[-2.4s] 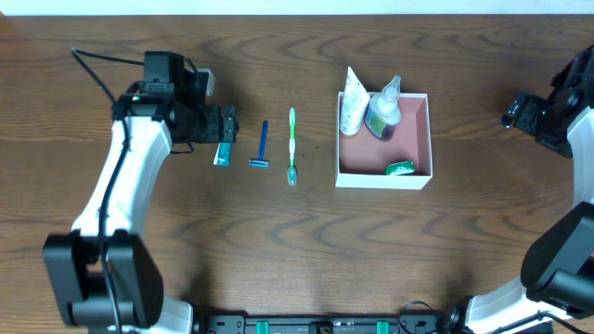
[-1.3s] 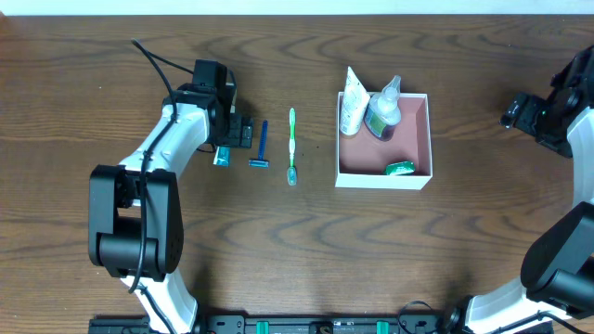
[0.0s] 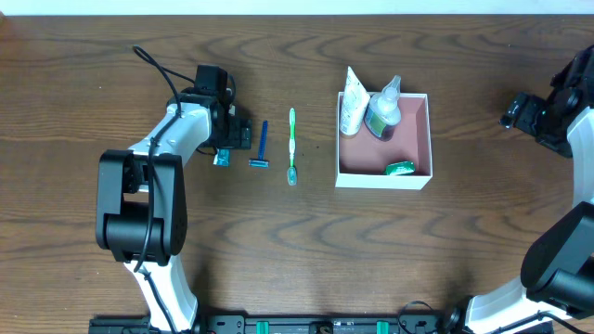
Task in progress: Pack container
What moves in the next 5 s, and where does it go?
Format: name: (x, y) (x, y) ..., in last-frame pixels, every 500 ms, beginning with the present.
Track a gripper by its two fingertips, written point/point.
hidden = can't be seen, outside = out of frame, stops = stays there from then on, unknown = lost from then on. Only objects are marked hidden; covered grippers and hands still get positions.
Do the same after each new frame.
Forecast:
Colgate toothpaste tube: (226, 135) (226, 133) (226, 132) (247, 120) (290, 144) (330, 192) stops
robot's left gripper: (203, 140)/(242, 140) (211, 143)/(237, 142) (221, 140)/(228, 140) (223, 116)/(230, 115) (309, 112)/(316, 116) (292, 144)/(306, 151) (269, 168)/(306, 167) (272, 187)/(314, 171) (246, 179)/(285, 161) (226, 141)/(268, 137) (231, 144)/(271, 144)

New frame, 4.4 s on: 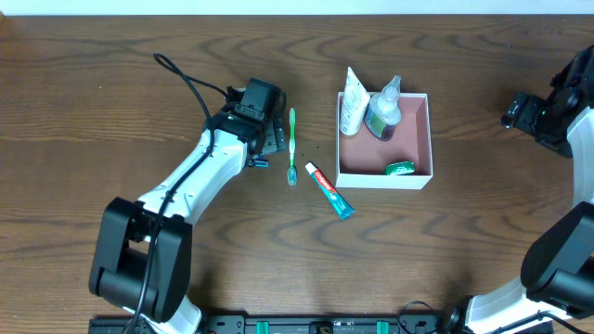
blue razor: (261, 146) (261, 146) (261, 146) (261, 146) (261, 146) hidden hidden (356, 112) hidden hidden (368, 159)
robot's left gripper: (227, 142)/(269, 135) (229, 145)/(269, 145) (234, 145)/(272, 146) (244, 146)/(267, 147) (249, 148)/(266, 148) (259, 149)/(260, 149) (260, 125)/(261, 125) (365, 119)/(366, 120) (379, 127)/(383, 129) (361, 123)/(393, 140) (298, 132)/(344, 148)

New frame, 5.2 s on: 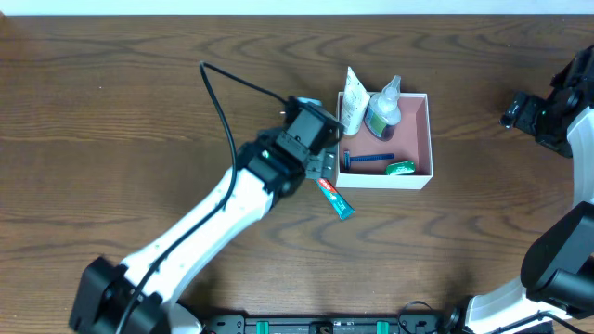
green toothbrush: hidden (292, 147) (292, 147) (292, 147) (292, 147) (292, 147) (290, 147) (288, 147) (288, 102) (381, 101) (390, 119)
robot's left gripper: (272, 144)/(318, 150) (263, 146)/(304, 146) (257, 141)/(297, 140) (258, 143)/(298, 143) (259, 144)/(298, 145) (262, 147)/(300, 148) (276, 147)/(288, 148) (283, 148)/(284, 148) (287, 103)/(289, 103) (377, 110)/(379, 111) (389, 118)/(390, 119)

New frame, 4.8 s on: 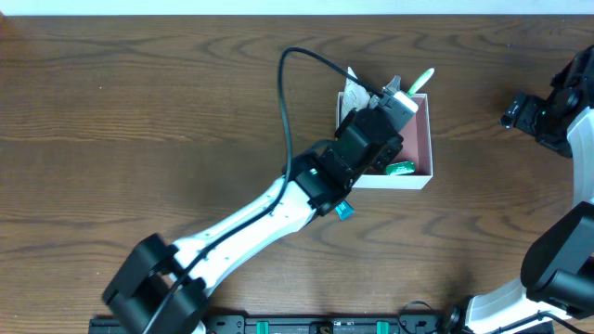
green toothbrush: (394, 108) (385, 137) (376, 153) stops
robot's left gripper: (388, 114)/(390, 115) (382, 117)/(395, 128) (370, 112)/(397, 134) (293, 132)/(340, 171) (239, 170)/(288, 152) (281, 181)/(320, 157) (276, 178)/(310, 148) (285, 187)/(318, 159) (287, 189)/(319, 161) (285, 191)/(318, 164) (290, 184)/(324, 158)

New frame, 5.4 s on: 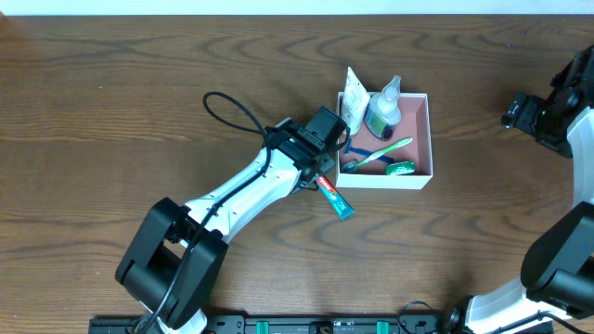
Colgate toothpaste tube: (330, 192) (330, 192) (330, 192) (330, 192) (330, 192) (329, 190) (329, 195) (329, 199) stops
robot's left gripper: (302, 170)/(314, 163) (312, 159)/(313, 158) (316, 163)/(317, 162) (317, 163)/(318, 163) (319, 168)/(319, 167) (314, 175)/(315, 174) (303, 190)/(304, 189) (305, 208)/(305, 207) (289, 185)/(299, 183) (294, 166)/(329, 197) (308, 169)/(322, 213)

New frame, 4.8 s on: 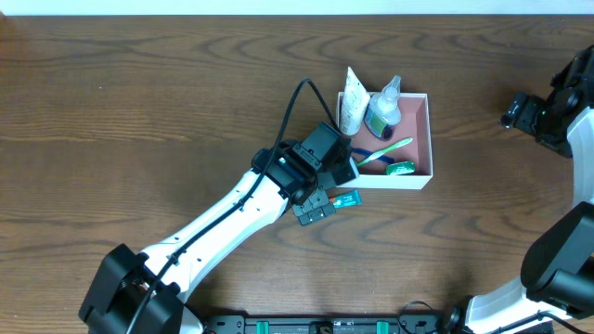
robot's left gripper: (299, 163)/(317, 206) (318, 185)/(328, 229) (320, 187)/(329, 230) (319, 194)/(328, 236) (319, 198)/(328, 239) (318, 199)/(328, 240) (314, 204)/(325, 244) (315, 206)/(326, 241) (317, 211)/(325, 235) stops

